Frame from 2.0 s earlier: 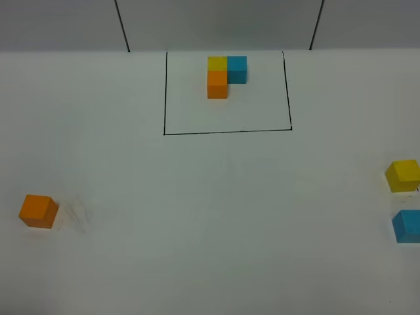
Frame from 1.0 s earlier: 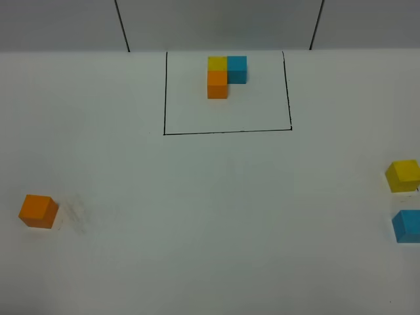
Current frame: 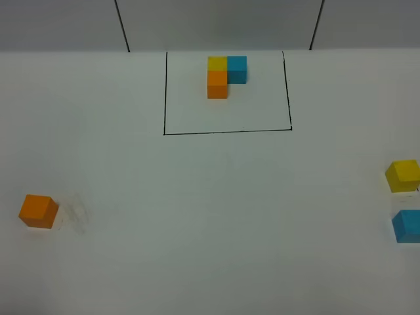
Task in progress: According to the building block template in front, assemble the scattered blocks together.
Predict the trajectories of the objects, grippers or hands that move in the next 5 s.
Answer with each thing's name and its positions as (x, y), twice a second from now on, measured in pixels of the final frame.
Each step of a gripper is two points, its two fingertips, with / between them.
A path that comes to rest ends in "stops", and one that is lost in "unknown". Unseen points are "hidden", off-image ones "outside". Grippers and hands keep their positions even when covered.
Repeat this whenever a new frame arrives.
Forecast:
orange cube: (39, 211) (39, 211) (39, 211) (39, 211) hidden hidden hidden hidden hidden (80, 169) (123, 159)
left gripper: outside outside outside (13, 222)/(20, 196) (20, 222)/(26, 195) (33, 224)/(38, 195) (44, 222)/(50, 193) (51, 208)/(56, 178) (57, 195)/(62, 164) (76, 183)/(80, 150) (119, 171)/(124, 140)

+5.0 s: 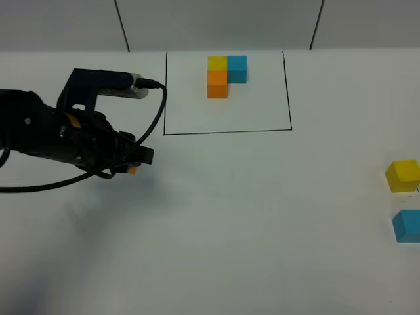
orange cube: (126, 158) (167, 149) (169, 157) (171, 164) (177, 169) (189, 163) (192, 169) (192, 177) stops
left gripper: (123, 170)/(127, 139) (160, 162)/(174, 142) (174, 171)/(169, 140) (175, 179)/(171, 147) (180, 182)/(177, 152) (193, 177)/(189, 147) (196, 183)/(193, 153) (197, 190)/(194, 160) (198, 193)/(193, 157) (198, 196)/(193, 155) (196, 185)/(190, 143)

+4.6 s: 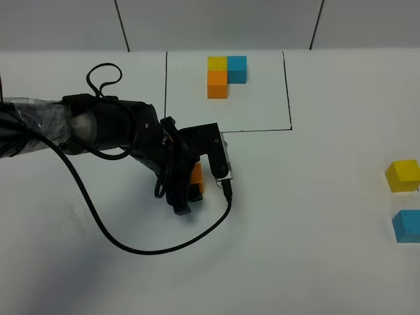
left gripper: (198, 197)/(193, 155) (196, 182)/(190, 140) (194, 168)/(186, 125) (182, 152)/(177, 111) (165, 154)/(178, 131) (122, 139)/(131, 108) outside outside outside outside outside

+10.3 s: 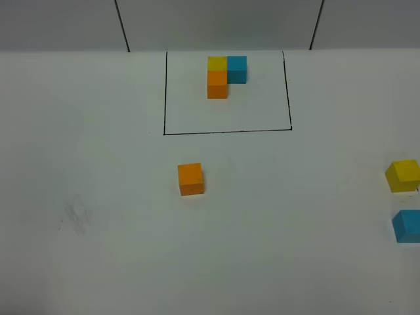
yellow cube: (404, 176) (404, 176) (404, 176) (404, 176) (404, 176) (404, 176) (404, 176) hidden hidden (395, 159) (383, 127)
right gripper: outside outside outside outside outside (400, 178)/(394, 148) (397, 184)/(390, 154) (396, 184)/(389, 156) (395, 185)/(389, 157) (393, 178)/(387, 151) (384, 140)/(376, 108)

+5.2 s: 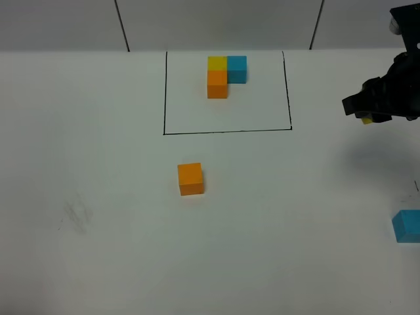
yellow cube: (375, 106) (358, 107) (326, 101) (277, 93) (224, 100) (200, 118) (192, 130) (195, 130) (200, 134) (192, 138) (192, 150)
right gripper: (379, 119)/(369, 86) (365, 121)/(356, 85) (331, 113)/(326, 78) (277, 104)/(275, 70) (219, 109)/(216, 78) (192, 126)/(191, 98) (183, 139)/(183, 111) (184, 139)/(185, 112) (187, 143)/(187, 116) (178, 147)/(180, 120) (178, 158)/(180, 131)

